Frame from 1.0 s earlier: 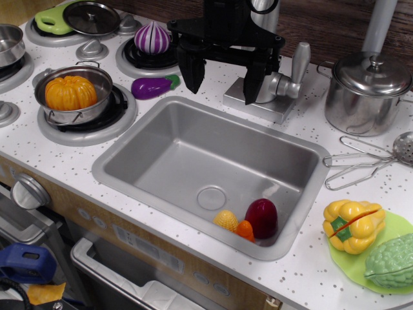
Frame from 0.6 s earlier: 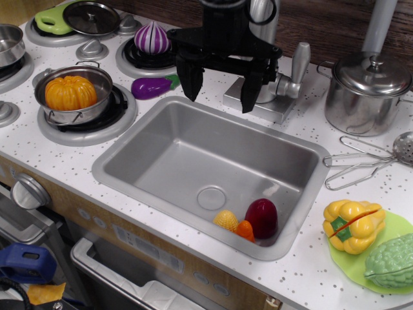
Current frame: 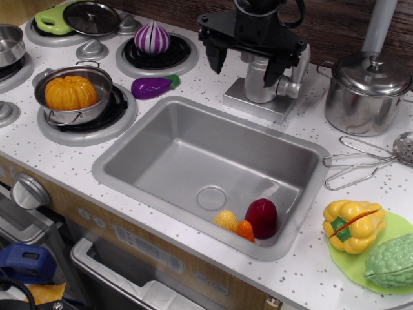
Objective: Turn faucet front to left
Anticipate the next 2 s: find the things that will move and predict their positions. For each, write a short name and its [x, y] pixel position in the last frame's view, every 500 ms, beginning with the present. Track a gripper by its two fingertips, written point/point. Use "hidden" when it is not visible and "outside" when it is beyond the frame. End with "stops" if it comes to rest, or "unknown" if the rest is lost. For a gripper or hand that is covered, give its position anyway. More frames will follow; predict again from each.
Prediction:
black robot gripper: [217, 74]/[267, 87] [224, 67]/[257, 77] [217, 59]/[241, 67] [203, 43]/[224, 49] [188, 27]/[206, 32]

